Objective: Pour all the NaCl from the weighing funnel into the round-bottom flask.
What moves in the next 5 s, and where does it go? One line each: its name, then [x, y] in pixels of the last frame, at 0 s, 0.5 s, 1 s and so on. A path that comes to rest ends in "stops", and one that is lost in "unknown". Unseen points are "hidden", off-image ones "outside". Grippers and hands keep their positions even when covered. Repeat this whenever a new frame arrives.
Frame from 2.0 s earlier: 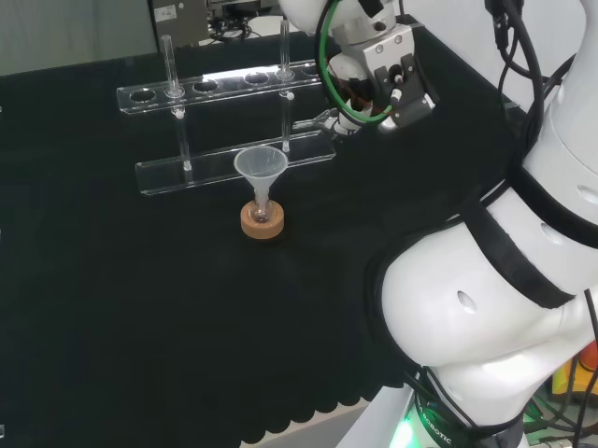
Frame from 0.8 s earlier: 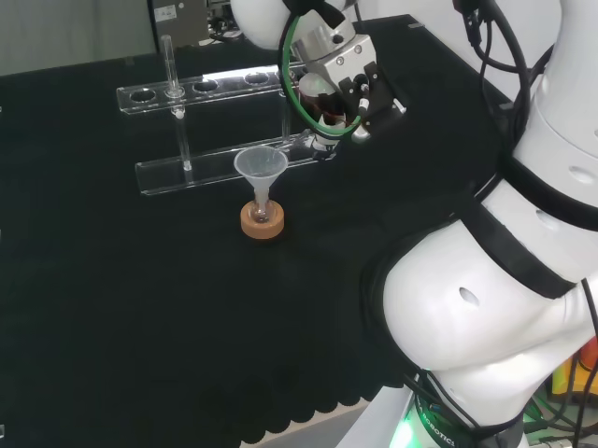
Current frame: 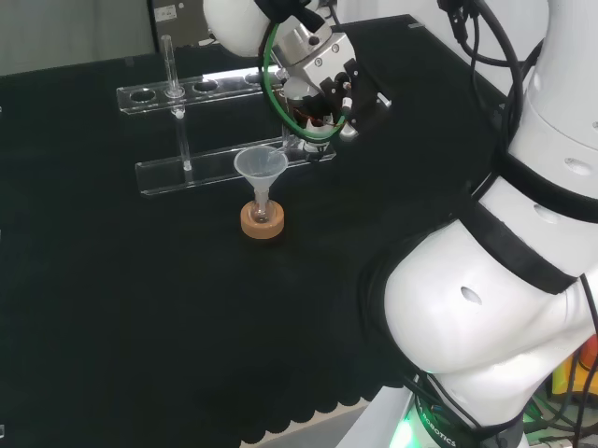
glass weighing funnel: [293, 145] [292, 145] [292, 144] [291, 143] [270, 126] [274, 115] [280, 118] [284, 127] [287, 137] [283, 144] [277, 149]
robot's hand: [318, 149] [318, 147] [316, 146] [315, 143] [297, 130] [296, 106] [308, 131] [315, 137] [313, 138] stops

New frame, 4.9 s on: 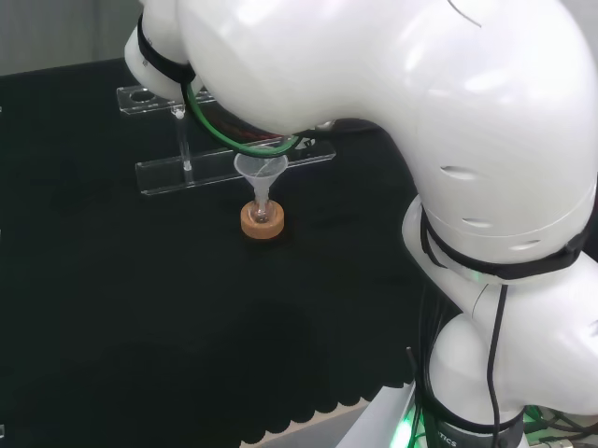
robot's hand: [309, 139] [308, 136] [302, 136] [302, 134] [301, 133] [299, 133] [298, 134] [297, 133] [297, 130] [298, 127] [298, 122]

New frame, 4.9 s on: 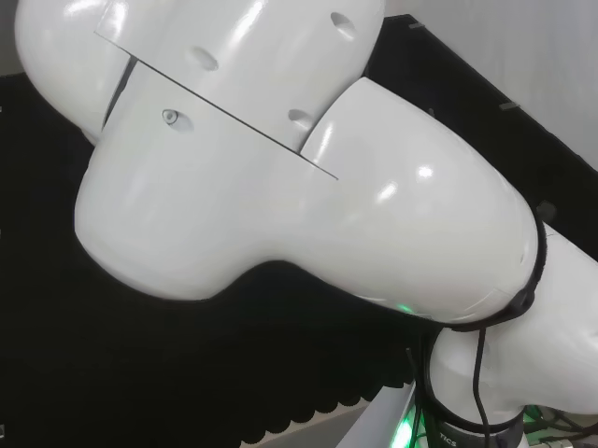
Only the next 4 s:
robot's hand: [298, 123] [295, 122] [295, 121] [297, 119] [300, 112] [300, 112] [310, 112] [321, 114] [332, 114]

